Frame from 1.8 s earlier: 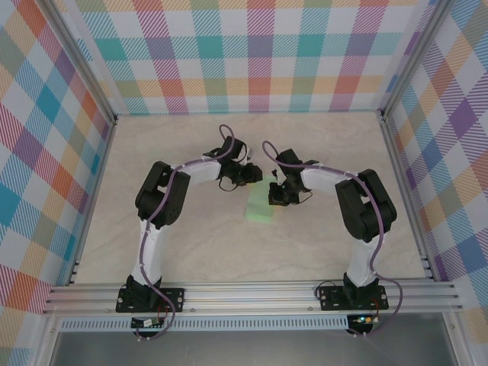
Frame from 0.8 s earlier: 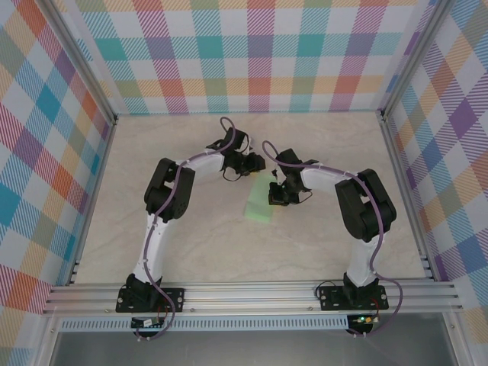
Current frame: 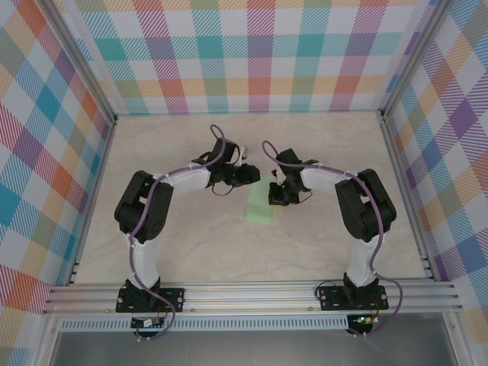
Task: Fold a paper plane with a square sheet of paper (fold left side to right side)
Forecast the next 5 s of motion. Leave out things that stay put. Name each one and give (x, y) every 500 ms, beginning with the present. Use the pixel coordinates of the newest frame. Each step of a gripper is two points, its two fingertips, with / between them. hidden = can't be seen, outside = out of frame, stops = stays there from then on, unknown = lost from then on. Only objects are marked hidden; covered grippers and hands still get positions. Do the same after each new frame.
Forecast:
robot's left gripper: (254, 180)/(260, 178) (257, 195)/(263, 194) (257, 196)/(263, 194) (257, 196)/(263, 195) (257, 199)/(263, 199) (252, 213)/(258, 213) (252, 220)/(258, 221) (247, 233)/(254, 234) (245, 190)/(252, 189) (253, 183)/(259, 181) (252, 185)/(258, 183)
robot's right gripper: (272, 204)/(273, 204) (272, 204)/(272, 204) (275, 190)/(276, 190) (266, 181)/(266, 182) (266, 185)/(266, 185) (265, 186)/(266, 186) (265, 186)/(266, 186) (264, 186)/(265, 186) (272, 173)/(285, 174) (277, 207)/(300, 211) (269, 204)/(290, 212)

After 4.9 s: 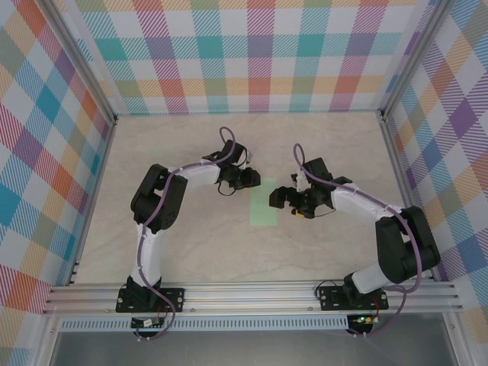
robot's left gripper: (252, 185)/(258, 183) (252, 185)/(258, 183) (252, 185)/(258, 184) (252, 185)/(258, 184) (252, 185)/(258, 184) (251, 185)/(258, 184) (257, 192)/(264, 191) (255, 206)/(262, 205) stops
robot's right gripper: (270, 205)/(291, 212) (264, 199)/(282, 206) (259, 197)/(279, 203) (257, 198)/(276, 204) (258, 195)/(277, 200) (262, 190)/(283, 195) (268, 201)/(289, 205) (266, 201)/(285, 206) (263, 201)/(280, 206) (265, 208)/(278, 213) (266, 212)/(278, 216)

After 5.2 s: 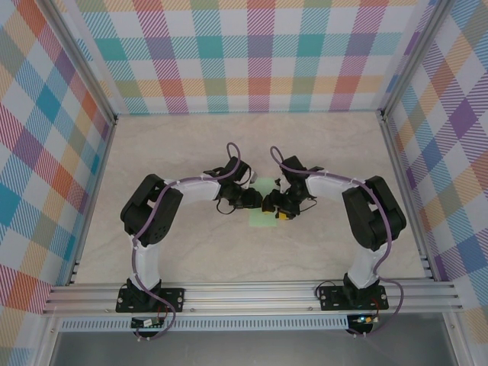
robot's right gripper: (264, 213)/(276, 217) (265, 213)/(277, 217) (264, 213)/(276, 217) (263, 212)/(276, 217) (262, 209)/(273, 214) (266, 206)/(277, 210) (264, 209)/(275, 213) (264, 211)/(276, 214) (261, 211)/(272, 215) (263, 204)/(277, 209) (266, 190)/(282, 194)

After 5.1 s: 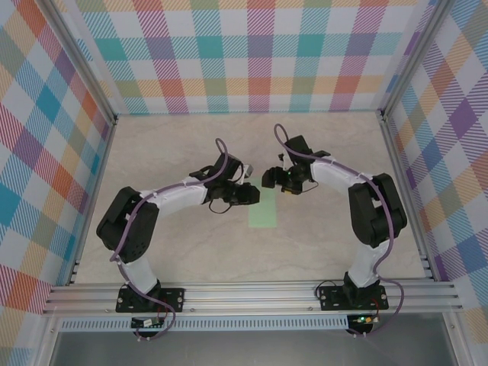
robot's left gripper: (253, 200)/(258, 199) (234, 211)/(243, 210) (228, 209)/(237, 208) (227, 209)/(236, 208) (227, 208)/(236, 207) (228, 208)/(237, 207) (238, 208)/(252, 214) (262, 221)/(279, 235) (259, 217)/(273, 230) (264, 221)/(265, 222) (266, 224)/(266, 224)
robot's right gripper: (264, 186)/(281, 190) (256, 178)/(275, 179) (254, 177)/(274, 178) (254, 177)/(271, 179) (253, 178)/(270, 181) (254, 184)/(271, 189) (255, 188)/(268, 195) (254, 189)/(266, 196) (253, 188)/(265, 196) (254, 190)/(267, 197) (264, 164)/(283, 172)

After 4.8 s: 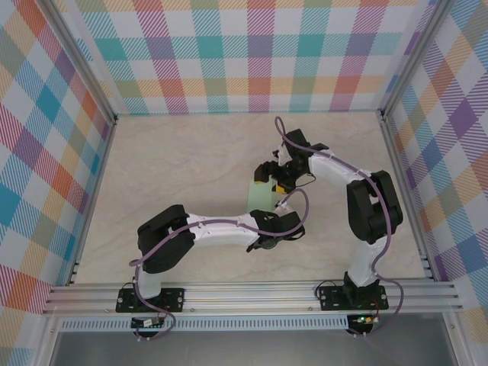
robot's left gripper: (265, 223)/(265, 223) (263, 221)/(263, 221) (257, 217)/(257, 217) (253, 213)/(253, 213) (250, 212)/(250, 212) stops
robot's right gripper: (256, 182)/(272, 189) (285, 169)/(303, 176) (285, 220)/(288, 221) (271, 228)/(271, 228) stops

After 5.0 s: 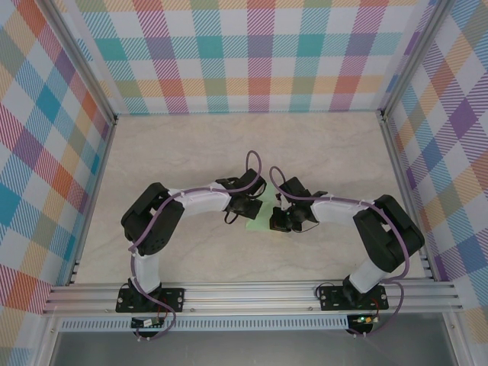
robot's left gripper: (250, 209)/(250, 209) (251, 209)/(251, 209) (251, 209)/(251, 209) (251, 209)/(251, 209) (251, 209)/(251, 209) (251, 209)/(251, 209) (247, 208)/(253, 210) (248, 213)/(256, 216) (250, 222)/(258, 224) (248, 223)/(255, 225) (248, 223)/(251, 224)
robot's right gripper: (271, 228)/(271, 228) (271, 228)/(271, 228) (269, 217)/(269, 217) (262, 207)/(262, 207) (260, 204)/(260, 204) (262, 208)/(263, 208) stops

